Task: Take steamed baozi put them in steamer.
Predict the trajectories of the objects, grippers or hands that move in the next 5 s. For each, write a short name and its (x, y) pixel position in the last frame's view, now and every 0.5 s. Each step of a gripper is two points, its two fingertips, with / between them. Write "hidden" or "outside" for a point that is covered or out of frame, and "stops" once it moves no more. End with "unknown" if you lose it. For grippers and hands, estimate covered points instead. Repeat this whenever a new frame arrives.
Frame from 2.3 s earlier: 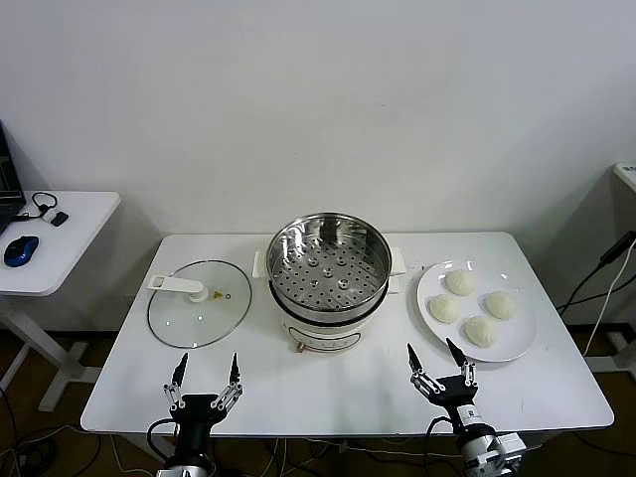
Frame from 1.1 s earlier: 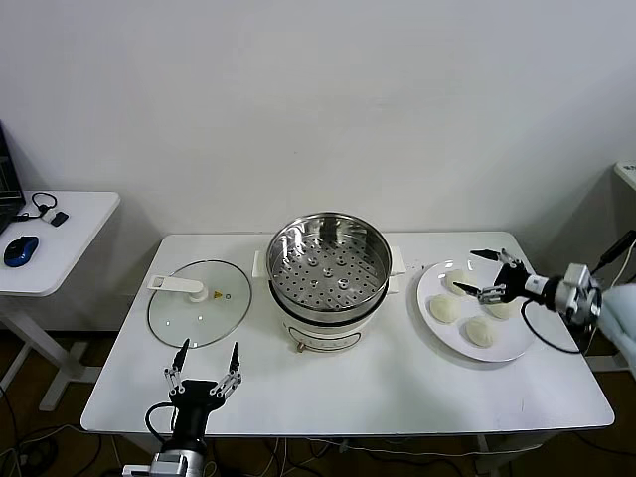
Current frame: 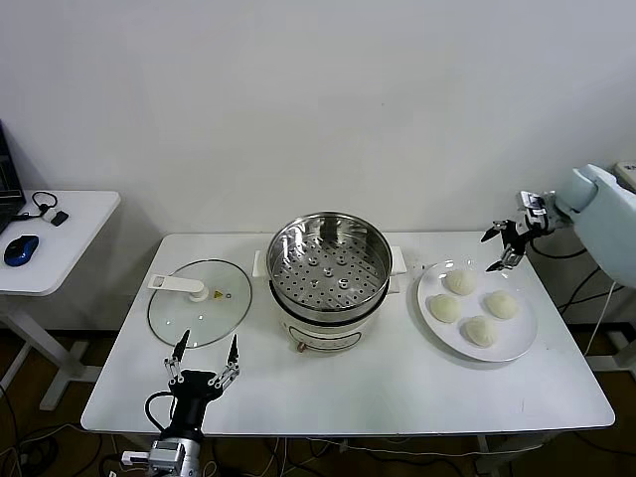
white baozi: (460, 282) (460, 282) (460, 282) (460, 282) (460, 282) (460, 281) (460, 276) (454, 251) (428, 218) (384, 207) (362, 220)
robot's left gripper: (190, 326)/(236, 330) (189, 330)/(236, 335) (190, 334)/(236, 339) (191, 337)/(237, 341) (191, 339)/(237, 343) (192, 340)/(238, 345) (189, 343)/(235, 347) (188, 342)/(234, 346) (190, 341)/(237, 345) (187, 338)/(234, 341) (184, 339)/(231, 342)
robot's right gripper: (482, 242)/(486, 271) (472, 256)/(477, 285) (466, 265)/(470, 294) (462, 268)/(465, 297) (462, 270)/(464, 298) (461, 271)/(463, 295) (462, 265)/(464, 287) (454, 237)/(460, 257) (415, 203)/(429, 224) (365, 202)/(386, 218) (327, 226)/(351, 235)

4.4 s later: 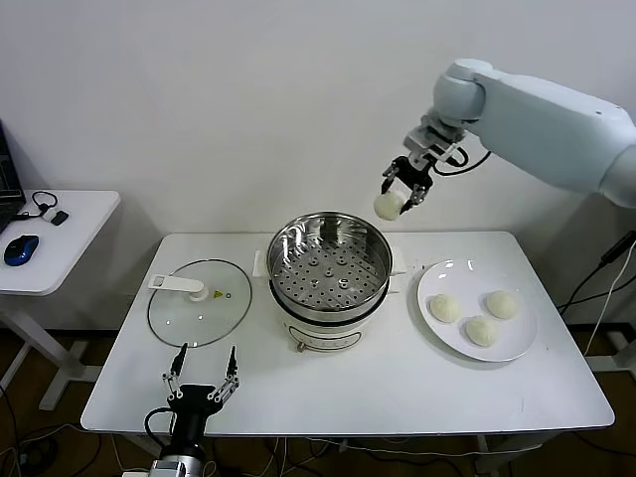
white baozi: (389, 205) (367, 218) (345, 230) (327, 241) stops
robot's left gripper: (188, 339)/(235, 342) (185, 339)/(232, 341) (182, 341)/(229, 344) (184, 340)/(231, 342) (184, 343)/(231, 345) (184, 344)/(230, 346) (183, 347)/(230, 349) (186, 342)/(233, 344) (184, 344)/(232, 346) (181, 349)/(229, 350) (182, 353)/(230, 354)
robot's right gripper: (374, 200)/(394, 217) (332, 221)/(356, 231) (317, 234)/(340, 240) (315, 240)/(338, 246) (310, 241)/(339, 246) (314, 235)/(348, 242) (324, 211)/(358, 225) (392, 194)/(413, 223) (441, 234)/(454, 264) (448, 274)/(463, 303) (444, 290)/(459, 319)

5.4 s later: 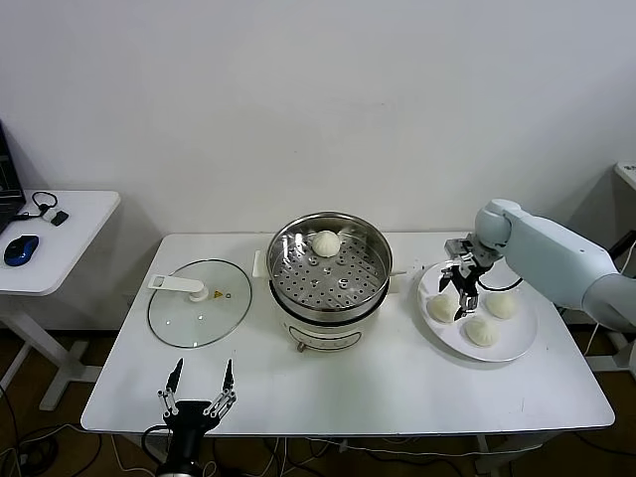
white baozi: (444, 308) (444, 308) (443, 308) (442, 303) (430, 274) (413, 236) (366, 216) (315, 236) (301, 253) (295, 262) (293, 266)
robot's left gripper: (183, 354)/(231, 355) (183, 355)/(231, 356) (184, 356)/(231, 357) (183, 357)/(231, 357) (185, 354)/(232, 355) (194, 350)/(241, 352) (193, 347)/(240, 349) stops
robot's right gripper: (440, 294)/(454, 322) (437, 296)/(451, 325) (438, 300)/(450, 325) (437, 295)/(447, 319) (431, 266)/(441, 290) (405, 225)/(414, 251) (357, 209)/(365, 234) (309, 231)/(317, 254) (292, 248)/(300, 272) (292, 256)/(299, 278) (288, 259)/(296, 282)

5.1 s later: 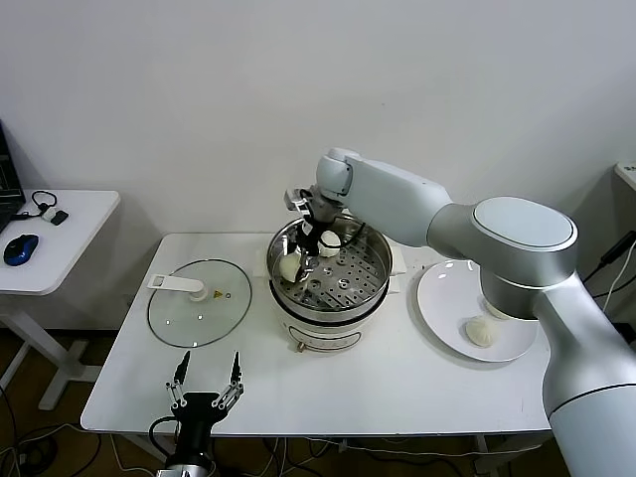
white baozi: (481, 331) (481, 331) (481, 331) (481, 331) (481, 331) (481, 331) (481, 331) (481, 331) (481, 331) (481, 331) (476, 319)
robot's right gripper: (288, 259)/(296, 284) (291, 251)/(302, 280) (339, 220)/(354, 250) (419, 223)/(437, 255) (478, 270)/(498, 303) (488, 307)/(508, 340) (477, 313)/(495, 344) (473, 317)/(492, 348) (472, 319)/(491, 349) (473, 323)/(490, 348) (470, 315)/(486, 338)

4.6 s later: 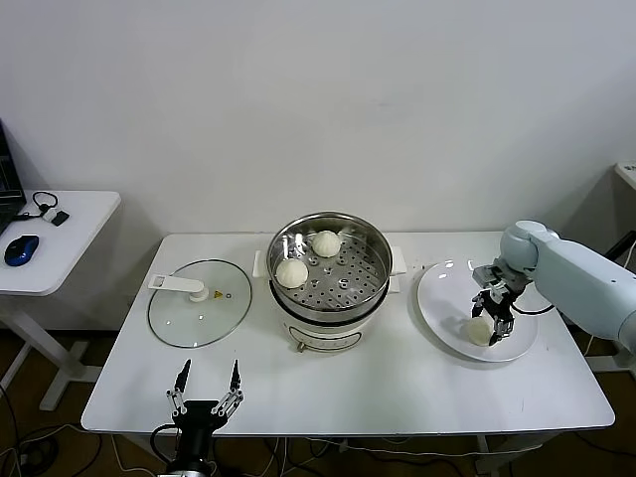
white baozi: (481, 331) (475, 317) (444, 264) (399, 245) (356, 245) (340, 271) (329, 289) stops
robot's left gripper: (191, 355)/(237, 355) (189, 355)/(236, 355) (188, 353)/(235, 353) (186, 350)/(233, 350) (181, 349)/(228, 348) (179, 350)/(227, 349) (179, 350)/(227, 349) (180, 351)/(228, 350) (183, 351)/(230, 350) (186, 351)/(233, 351) (190, 350)/(237, 351)
robot's right gripper: (473, 323)/(490, 348) (466, 310)/(483, 333) (433, 257)/(456, 278) (392, 230)/(420, 246) (336, 247)/(367, 254) (321, 275)/(351, 279) (315, 291)/(345, 294) (312, 296)/(345, 299) (312, 288)/(351, 292) (330, 242)/(366, 258) (390, 208)/(411, 239)

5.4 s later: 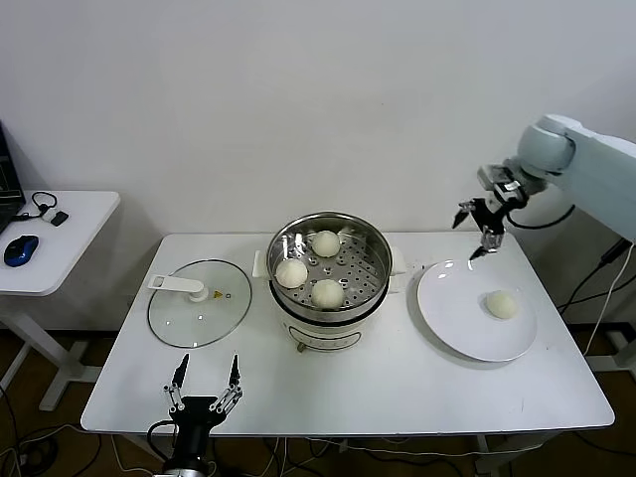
white baozi: (501, 305) (501, 305) (501, 305) (501, 305) (501, 305) (501, 304) (500, 301) (480, 270) (435, 239) (389, 232) (366, 235)
robot's right gripper: (453, 228)/(468, 260) (493, 259)/(506, 291) (504, 276)/(517, 307) (500, 286)/(512, 317) (497, 292)/(508, 323) (495, 293)/(505, 322) (496, 295)/(504, 319) (483, 273)/(495, 296) (431, 236)/(448, 260) (386, 219)/(401, 243) (356, 236)/(369, 259)

